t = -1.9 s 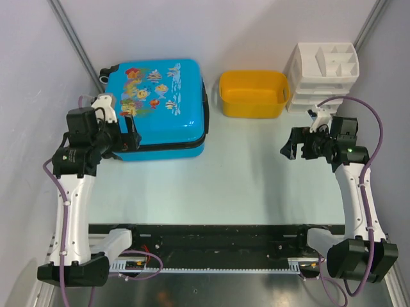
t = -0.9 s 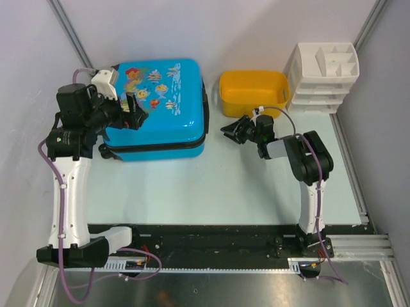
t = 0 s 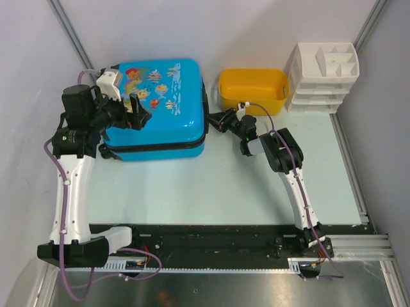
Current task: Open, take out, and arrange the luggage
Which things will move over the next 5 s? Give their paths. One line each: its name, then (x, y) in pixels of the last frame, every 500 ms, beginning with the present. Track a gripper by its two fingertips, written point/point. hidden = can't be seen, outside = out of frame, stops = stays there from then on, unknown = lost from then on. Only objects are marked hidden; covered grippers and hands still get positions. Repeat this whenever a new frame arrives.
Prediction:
blue fish-print suitcase: (156, 110) (155, 115) (153, 127) (152, 127) (152, 127) (152, 127) (152, 127) (152, 127) (153, 128) (161, 138) (170, 146)
robot's left gripper: (128, 109)/(150, 113) (126, 111)/(149, 115) (116, 114)/(140, 116) (109, 67)/(132, 67) (93, 71)/(114, 71) (100, 65)/(119, 69) (128, 65)/(148, 72) (124, 77)/(142, 75) (128, 79)/(141, 74) (139, 83)/(150, 83) (158, 86)/(171, 87)
robot's right gripper: (206, 115)/(207, 118) (205, 130)/(205, 131) (195, 166)/(200, 172) (230, 153)/(236, 158) (244, 150)/(254, 150) (248, 135)/(260, 131) (238, 114)/(250, 107) (235, 113)/(246, 107) (238, 113)/(250, 107) (243, 117)/(252, 108) (241, 127)/(248, 118)

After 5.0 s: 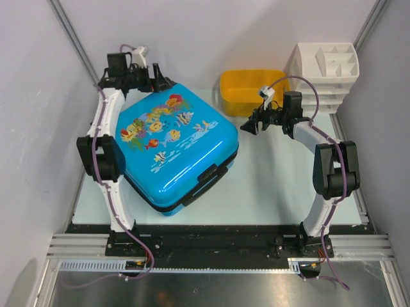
blue fish-print suitcase: (170, 147) (170, 147) (168, 151) (170, 133) (170, 129) (159, 129) (153, 129) (152, 129) (148, 129) (143, 130) (130, 133)
robot's left gripper: (156, 85)/(170, 86) (85, 135)/(103, 123) (112, 156)/(125, 143) (128, 107)/(140, 99) (109, 98)/(125, 94) (106, 106)/(125, 102) (111, 110)/(128, 106) (121, 108)/(138, 106) (127, 111)/(144, 110) (123, 117)/(142, 116) (122, 119)/(141, 118)
robot's right gripper: (240, 127)/(248, 119) (231, 135)/(238, 124) (228, 150)/(234, 137) (222, 158)/(227, 148) (233, 142)/(240, 131) (206, 153)/(211, 141) (215, 137)/(220, 127) (223, 133)/(228, 124) (209, 132)/(215, 119) (195, 137)/(200, 124) (191, 146)/(193, 133)

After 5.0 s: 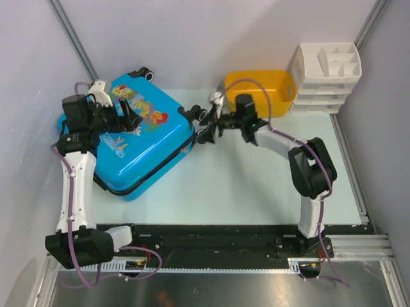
blue fish-print suitcase: (129, 133) (129, 133) (129, 133) (131, 133) (139, 136) stops
robot's left gripper: (123, 118)/(141, 117) (126, 117)/(145, 117) (127, 117)/(145, 117) (125, 121)/(143, 120) (133, 129)/(150, 127) (135, 127)/(151, 126) (131, 124)/(149, 123) (131, 124)/(149, 124) (133, 126)/(150, 125) (133, 128)/(150, 126) (131, 129)/(148, 127)
robot's right gripper: (196, 138)/(199, 125) (200, 115)/(203, 96) (194, 122)/(194, 102) (196, 124)/(196, 108) (207, 136)/(214, 119) (226, 148)/(239, 136) (196, 168)/(201, 162) (188, 167)/(193, 161) (189, 165)/(191, 163) (193, 161)/(193, 161) (208, 147)/(208, 147)

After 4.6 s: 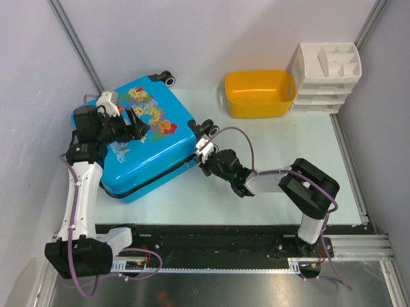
blue fish-print suitcase: (139, 136) (142, 136) (144, 136) (144, 136) (143, 136) (143, 136) (144, 136) (146, 138) (149, 136) stops
robot's left gripper: (132, 128)/(149, 126) (131, 128)/(148, 125) (131, 118)/(147, 116) (130, 111)/(146, 110) (130, 109)/(148, 108) (128, 108)/(147, 107) (105, 137)/(123, 130) (91, 147)/(105, 134) (98, 118)/(110, 109) (100, 103)/(118, 97) (120, 148)/(137, 141)
robot's right gripper: (196, 158)/(196, 158) (212, 144)/(212, 144) (213, 133)/(213, 133) (205, 124)/(205, 124) (203, 126)/(208, 121) (219, 115)/(227, 110) (206, 129)/(214, 127) (209, 145)/(213, 146) (208, 170)/(216, 169) (219, 161)/(226, 152) (209, 177)/(213, 161)

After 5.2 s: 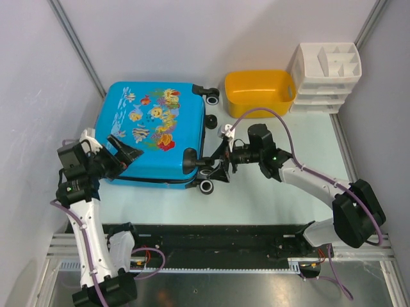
blue fish-print suitcase: (150, 135) (151, 132) (151, 124) (151, 122) stops
robot's left gripper: (128, 165)/(141, 151) (122, 166)/(134, 149) (106, 139)/(120, 125) (123, 120)/(142, 120) (173, 145)/(179, 152) (175, 149)/(180, 155) (176, 150)/(181, 156) (169, 143)/(180, 162) (184, 150)/(189, 165) (180, 162)/(183, 175) (177, 160)/(180, 170)
robot's right gripper: (206, 177)/(210, 159) (195, 181)/(196, 162) (162, 190)/(167, 172) (193, 151)/(201, 139) (198, 175)/(204, 163) (183, 173)/(188, 163) (177, 165)/(180, 159) (179, 162)/(179, 162) (185, 156)/(185, 156) (192, 150)/(192, 150) (205, 139)/(205, 139)

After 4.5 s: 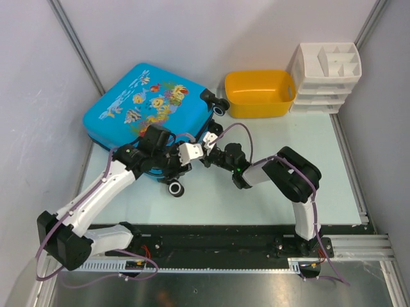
blue fish-print suitcase: (151, 122) (150, 120) (149, 119) (148, 118) (146, 117) (146, 117) (146, 117) (142, 119) stops
robot's left gripper: (179, 162)/(183, 174) (177, 160)/(180, 170) (177, 161)/(179, 171) (176, 157)/(178, 165) (170, 153)/(174, 166) (188, 139)/(191, 149) (186, 157)/(187, 160) (169, 177)/(169, 177) (159, 181)/(159, 181) (158, 180)/(159, 181) (169, 127)/(180, 147)
robot's right gripper: (192, 150)/(192, 150) (206, 137)/(206, 137) (220, 113)/(220, 113) (215, 104)/(215, 104) (214, 105)/(214, 105) (214, 106)/(214, 106) (214, 106)/(214, 106) (212, 114)/(212, 114) (208, 112)/(208, 112) (200, 108)/(201, 107) (225, 98)/(237, 85)

